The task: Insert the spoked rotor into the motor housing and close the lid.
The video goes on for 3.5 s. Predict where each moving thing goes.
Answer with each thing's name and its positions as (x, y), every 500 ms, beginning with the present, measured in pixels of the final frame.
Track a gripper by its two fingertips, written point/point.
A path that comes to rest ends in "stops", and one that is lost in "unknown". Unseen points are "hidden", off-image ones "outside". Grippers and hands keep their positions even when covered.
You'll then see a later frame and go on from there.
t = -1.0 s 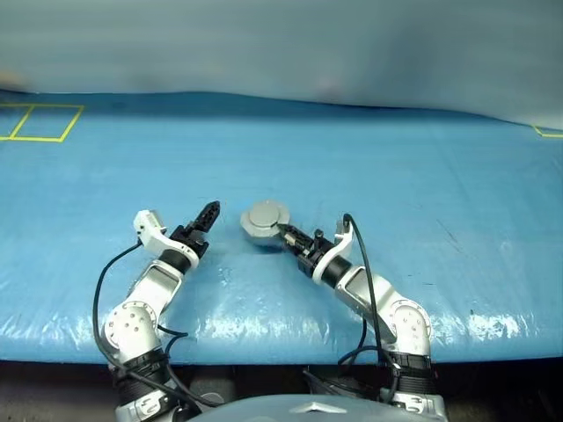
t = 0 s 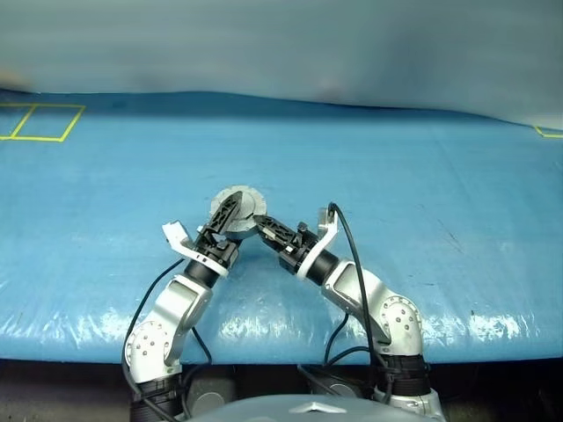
round silver motor housing: (238, 212) (243, 215) (229, 207) (230, 173) (223, 172) (206, 191) (210, 189) (221, 181)
left gripper: (241, 191)/(238, 217) (245, 197)/(240, 219) (230, 193)/(229, 211) (234, 159)/(232, 176) (230, 157)/(229, 174) (207, 193)/(205, 201) (207, 222)/(217, 234) (215, 236)/(247, 255)
right gripper: (252, 215)/(258, 228) (257, 219)/(261, 231) (281, 227)/(309, 229) (314, 239)/(339, 236) (309, 244)/(340, 239) (299, 241)/(331, 236) (292, 244)/(325, 233) (287, 250)/(319, 229)

